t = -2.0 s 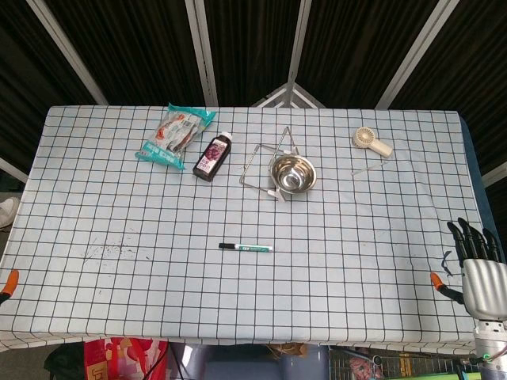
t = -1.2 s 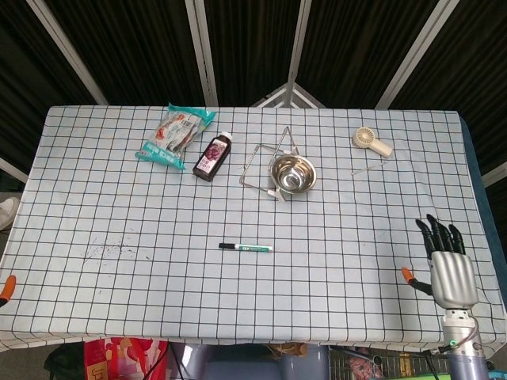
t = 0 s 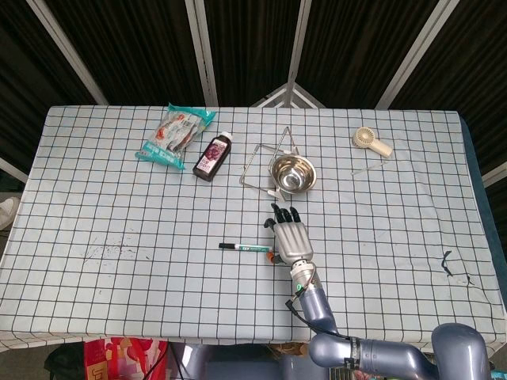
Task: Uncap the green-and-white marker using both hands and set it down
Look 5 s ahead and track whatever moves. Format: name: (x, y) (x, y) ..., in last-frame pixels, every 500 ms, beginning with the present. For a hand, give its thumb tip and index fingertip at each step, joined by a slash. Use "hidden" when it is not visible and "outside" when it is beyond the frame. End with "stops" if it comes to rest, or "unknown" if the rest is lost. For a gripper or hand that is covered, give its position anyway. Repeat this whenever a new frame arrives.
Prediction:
green-and-white marker: (248, 248) (248, 248) (248, 248) (247, 249) (247, 249) (249, 248) (252, 245) (250, 245) (234, 239) (224, 238) (223, 238)
black marker cap: (227, 246) (227, 246) (227, 246) (227, 248) (227, 249) (227, 247) (231, 244) (225, 243) (208, 239) (198, 238) (196, 238)
left robot hand: outside outside outside outside outside outside (17, 270)/(0, 230) (57, 260)/(42, 219) (105, 250)/(104, 219) (133, 245)/(133, 220) (160, 245)/(161, 222)
right robot hand: (269, 253)/(265, 226) (268, 258)/(266, 235) (261, 251)/(260, 240) (261, 253)/(259, 243) (260, 253)/(260, 245) (262, 251)/(262, 245) (266, 250)/(267, 242) (264, 249)/(265, 241) (250, 244)/(250, 235) (240, 242)/(241, 234) (239, 242)/(239, 234)

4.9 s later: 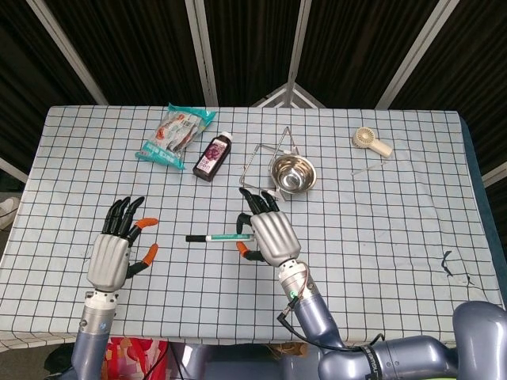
green-and-white marker: (223, 238) (224, 238) (229, 238) (231, 237) (234, 237) (234, 237) (235, 237) (237, 237) (241, 237) (249, 234) (260, 236)
black marker cap: (196, 238) (197, 238) (202, 238) (204, 237) (208, 237) (208, 236) (208, 237) (209, 236) (207, 235) (196, 235) (166, 239)
left robot hand: (156, 245)/(157, 222) (175, 245)/(177, 225) (196, 245)/(198, 228) (208, 245)/(210, 232) (204, 242)/(207, 231) (207, 241)/(208, 231) (206, 241)/(206, 234) (206, 240)/(206, 233) (203, 239)/(203, 232) (192, 239)/(191, 232) (163, 243)/(162, 236)
right robot hand: (238, 242)/(239, 234) (239, 243)/(240, 234) (244, 243)/(245, 234) (246, 242)/(246, 234) (250, 242)/(251, 234) (250, 241)/(251, 234) (250, 242)/(251, 234) (253, 242)/(254, 234) (255, 242)/(256, 234) (262, 240)/(263, 232) (273, 242)/(274, 234)

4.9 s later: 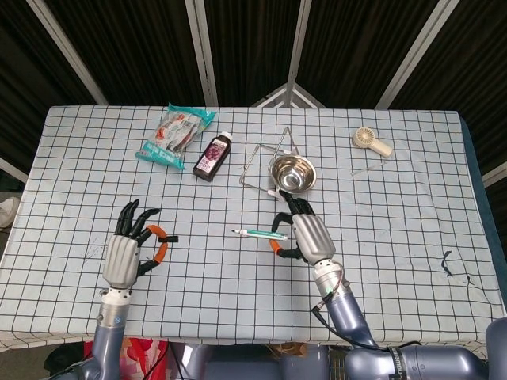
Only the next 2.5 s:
green-and-white marker: (260, 234) (262, 243) (264, 243) (271, 241) (277, 243) (279, 244)
black marker cap: (168, 239) (157, 237) (167, 243) stops
left robot hand: (165, 243)/(164, 236) (154, 242)/(154, 234) (162, 245)/(164, 231) (131, 244)/(129, 218) (82, 252)/(76, 220) (50, 259)/(39, 225)
right robot hand: (273, 240)/(273, 232) (273, 249)/(275, 241) (275, 248)/(276, 241) (282, 247)/(283, 239) (289, 248)/(288, 235) (308, 244)/(308, 221)

